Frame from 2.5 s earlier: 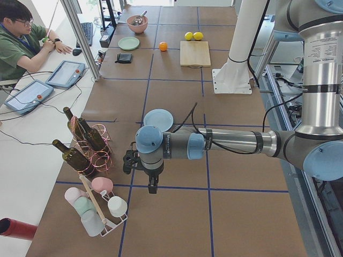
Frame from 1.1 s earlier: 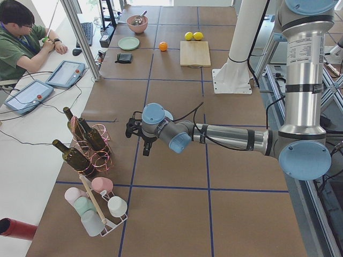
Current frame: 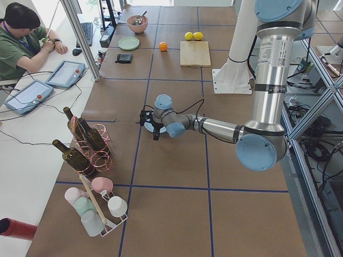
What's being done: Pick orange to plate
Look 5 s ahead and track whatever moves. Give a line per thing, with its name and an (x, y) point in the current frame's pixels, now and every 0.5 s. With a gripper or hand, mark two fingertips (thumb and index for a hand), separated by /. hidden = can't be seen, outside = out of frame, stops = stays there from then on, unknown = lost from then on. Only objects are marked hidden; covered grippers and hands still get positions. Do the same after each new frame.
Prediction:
light blue plate: (159, 120) (159, 120) (159, 120) (157, 119) (151, 109) (148, 98) (156, 84) (162, 77) (165, 78) stops
robot's left gripper: (154, 139)/(155, 127) (158, 137)/(158, 128) (158, 136)/(159, 130) (159, 132)/(159, 132) (155, 127)/(155, 126) (147, 105)/(147, 105) (161, 87)/(160, 87) (169, 83)/(169, 83) (171, 85)/(169, 82) (166, 89)/(162, 79) (161, 90)/(158, 80)
robot's right gripper: outside outside outside outside outside (164, 3)/outside (161, 11)/(162, 8) (162, 18)/(163, 14) (162, 20)/(163, 16) (162, 24)/(164, 20) (163, 35)/(164, 30)

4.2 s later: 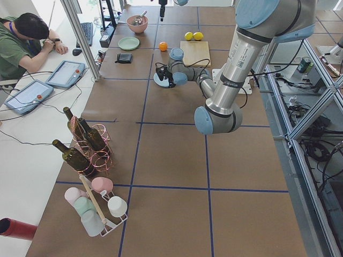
orange: (163, 47) hidden hidden hidden hidden hidden hidden hidden hidden hidden (166, 61)
robot's left gripper: (169, 87)/(166, 80) (164, 90)/(160, 79) (157, 91)/(155, 80) (152, 92)/(150, 81) (151, 93)/(149, 82) (152, 93)/(149, 83) (152, 93)/(150, 83) (152, 94)/(149, 83) (146, 95)/(146, 85) (137, 106)/(140, 95) (130, 124)/(137, 112)
robot's right gripper: (162, 21)/(163, 17) (163, 29)/(164, 24) (164, 39)/(165, 33) (164, 44)/(164, 39) (163, 47)/(164, 41) (164, 49)/(164, 43) (163, 51)/(164, 44) (163, 50)/(163, 45) (163, 47)/(163, 42) (165, 53)/(164, 48) (166, 69)/(165, 63)

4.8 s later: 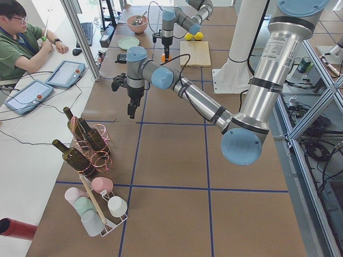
orange: (166, 58) (166, 65) (165, 72) (165, 76) stops
hand on the left: (46, 40)/(51, 43) (47, 40)/(51, 43) (47, 40)/(52, 43) (48, 41)/(52, 44) (48, 41)/(52, 44) (48, 42)/(53, 44) (49, 42)/(53, 44) (46, 42)/(50, 44) (41, 43)/(46, 44) (38, 43)/(42, 44) (39, 41)/(43, 43)
robot's left gripper: (132, 117)/(138, 106) (128, 132)/(136, 120) (128, 137)/(137, 124) (127, 139)/(136, 126) (128, 154)/(137, 139) (144, 177)/(151, 158) (148, 180)/(154, 162) (148, 185)/(155, 166) (150, 189)/(156, 170) (151, 190)/(157, 171) (155, 193)/(160, 173)
robot's right gripper: (166, 61)/(166, 56) (165, 75)/(164, 69) (165, 78)/(164, 71) (160, 68)/(160, 62) (156, 38)/(155, 32) (156, 18)/(155, 13) (161, 9)/(160, 5) (166, 4)/(165, 0) (170, 3)/outside stops

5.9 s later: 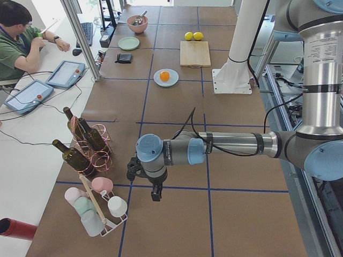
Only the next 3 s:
robot's left gripper: (159, 197)/(163, 177) (157, 195)/(161, 175) (157, 193)/(160, 173) (156, 193)/(159, 173) (155, 191)/(158, 172) (152, 189)/(155, 170) (152, 190)/(155, 170)

